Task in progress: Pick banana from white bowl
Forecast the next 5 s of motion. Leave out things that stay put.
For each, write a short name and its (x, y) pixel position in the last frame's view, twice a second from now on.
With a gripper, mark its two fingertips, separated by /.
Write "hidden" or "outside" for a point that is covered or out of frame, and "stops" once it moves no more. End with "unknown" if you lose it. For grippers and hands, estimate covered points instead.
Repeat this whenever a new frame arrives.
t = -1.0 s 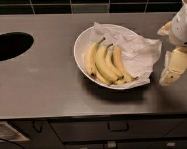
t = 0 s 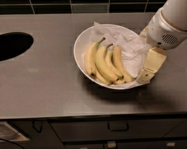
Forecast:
robot gripper: (138, 82)/(139, 37) (135, 81)/(137, 36) (126, 77)/(132, 33) (119, 75)/(129, 36) (112, 74)/(125, 38) (106, 74)/(119, 41) (103, 75)/(117, 45) (102, 75)/(116, 48) (100, 76)/(115, 52) (100, 77)/(115, 54) (101, 79)/(115, 57)

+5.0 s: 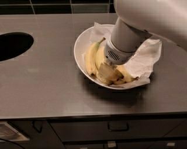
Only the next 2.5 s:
yellow banana: (104, 65) (104, 64) (104, 64) (107, 62) (115, 57) (123, 52)
robot gripper: (101, 79)/(115, 57) (101, 78)/(113, 60) (102, 78)/(111, 64) (105, 75)/(112, 63) (114, 68)/(119, 56) (120, 61)/(125, 50)

